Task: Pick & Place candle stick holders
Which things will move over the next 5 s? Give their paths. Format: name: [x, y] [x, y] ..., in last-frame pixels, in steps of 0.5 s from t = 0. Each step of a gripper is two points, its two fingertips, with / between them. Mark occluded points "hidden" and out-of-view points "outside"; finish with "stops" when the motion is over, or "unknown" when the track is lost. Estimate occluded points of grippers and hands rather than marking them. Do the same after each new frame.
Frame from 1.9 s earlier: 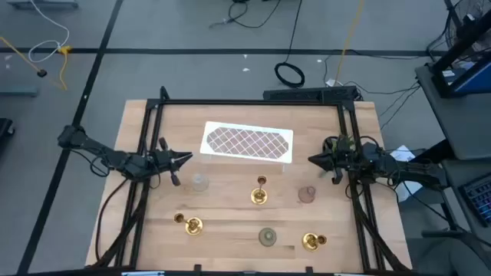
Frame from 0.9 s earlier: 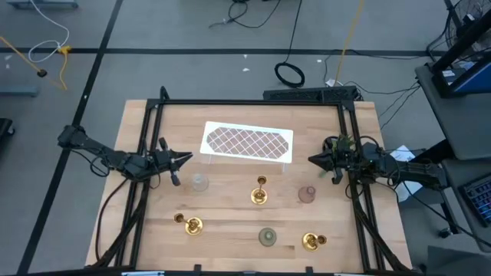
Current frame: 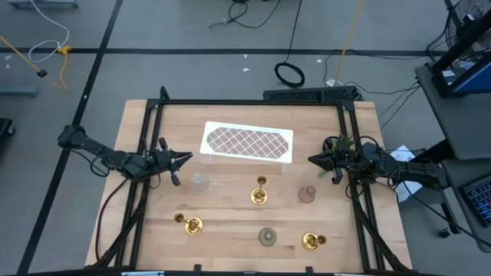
robot's right gripper: [307, 161]/[307, 161] [307, 161]/[307, 161] [307, 161]/[307, 161] [307, 161]/[307, 161] [307, 161]/[307, 161] [307, 161]/[307, 161] [307, 159]/[307, 159] [310, 154]/[310, 153] [305, 171]/[302, 163] [272, 189]/[269, 179] [257, 188]/[256, 179]

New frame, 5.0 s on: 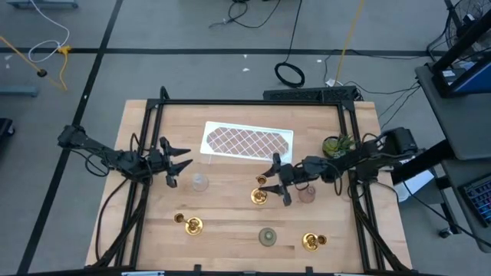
gold candlestick holder: [260, 191] [266, 180] [273, 169] [281, 148] [291, 124] stops
robot's left gripper: [191, 152]/[193, 160] [191, 152]/[193, 160] [191, 152]/[193, 160] [191, 152]/[193, 160] [191, 152]/[193, 160] [191, 152]/[193, 160] [191, 152]/[193, 160] [194, 167]/[194, 176] [189, 192]/[185, 200] [188, 194]/[184, 202] [190, 188]/[186, 196]
robot's right gripper: [257, 188]/[256, 179] [256, 181]/[256, 180] [273, 161]/[273, 161] [290, 122]/[290, 122] [294, 111]/[294, 111] [294, 113]/[294, 110] [293, 117]/[294, 109] [295, 126]/[294, 115] [296, 145]/[295, 134] [307, 189]/[299, 180] [328, 217]/[317, 210]

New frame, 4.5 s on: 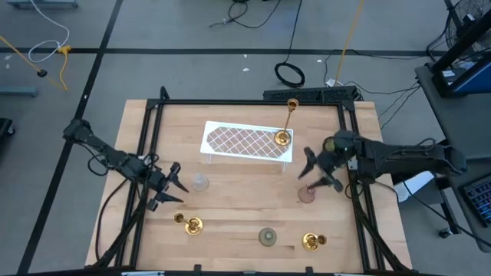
gold candlestick holder: [189, 224] [189, 224] [189, 224] [189, 224] [189, 224] [191, 220] [208, 203] [228, 183] [249, 178] [256, 178] [257, 176]
robot's left gripper: [188, 194]/[184, 202] [190, 188]/[186, 196] [190, 195]/[186, 203] [189, 212]/[183, 220] [189, 218]/[182, 226] [190, 224]/[188, 226] [203, 214]/[203, 214] [230, 176]/[230, 176] [254, 174]/[254, 174] [263, 177]/[263, 177] [263, 175]/[262, 176]
robot's right gripper: [307, 189]/[299, 180] [328, 217]/[317, 210] [330, 229]/[319, 221] [325, 227]/[315, 218] [322, 223]/[312, 213] [319, 221]/[310, 210] [311, 196]/[307, 183] [266, 186]/[265, 173] [252, 179]/[253, 167] [253, 180]/[252, 173] [253, 177]/[253, 176]

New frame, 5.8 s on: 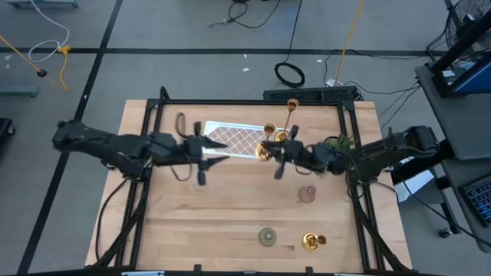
gold candlestick holder: [265, 143] [261, 136] [260, 136] [260, 151] [261, 182] [261, 208] [263, 212] [263, 212] [263, 209] [262, 201] [258, 192]
robot's left gripper: [228, 145]/[229, 154] [209, 130]/[211, 137] [210, 132]/[211, 138] [209, 133]/[211, 139] [209, 133]/[211, 139] [214, 149]/[214, 155] [222, 161]/[221, 167] [220, 157]/[220, 164] stops
robot's right gripper: [261, 142]/[261, 141] [256, 135]/[256, 134] [255, 138]/[256, 135] [257, 145]/[260, 138] [274, 169]/[275, 161] [270, 167]/[272, 158] [268, 198]/[265, 190] [268, 210]/[264, 203] [265, 206]/[260, 199] [262, 200]/[262, 200] [255, 197]/[255, 197]

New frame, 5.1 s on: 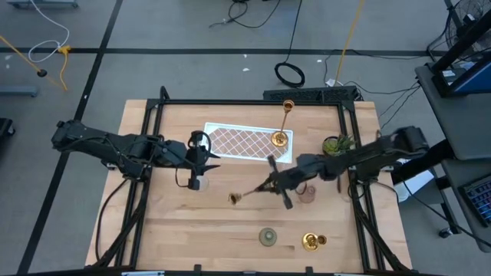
gold candlestick holder: [257, 190] [252, 150] [249, 140] [249, 141] [243, 142] [240, 143] [242, 144] [246, 144] stops
robot's left gripper: [220, 158]/[219, 164] [220, 157]/[220, 164] [220, 157]/[219, 164] [220, 157]/[220, 164] [220, 157]/[220, 163] [220, 155]/[220, 161] [227, 139]/[229, 145] [243, 137]/[244, 143] [244, 141]/[245, 147] [250, 139]/[251, 145] [252, 141]/[252, 142]
robot's right gripper: [255, 190]/[255, 189] [250, 148]/[250, 148] [249, 141]/[249, 141] [249, 141]/[249, 141] [240, 143]/[240, 143] stops

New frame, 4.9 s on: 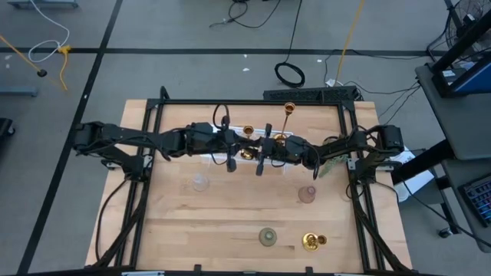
gold candlestick holder: [248, 144] [248, 145] [249, 142] [254, 134] [259, 127] stops
robot's left gripper: [252, 142]/[252, 142] [252, 142]/[252, 142] [253, 141]/[253, 141] [258, 133]/[258, 133] [262, 126]/[262, 126] [261, 126]/[261, 128] [260, 123]/[261, 130] [260, 123]/[262, 130] [251, 120]/[252, 127] [240, 114]/[242, 121] [239, 115]/[241, 122]
robot's right gripper: [240, 145]/[240, 143] [241, 149]/[242, 143] [255, 156]/[257, 149] [271, 161]/[272, 154] [275, 162]/[277, 155] [280, 165]/[280, 158] [295, 190]/[290, 178] [319, 211]/[309, 202] [330, 221]/[319, 214] [329, 237]/[318, 229] [321, 252]/[309, 245]

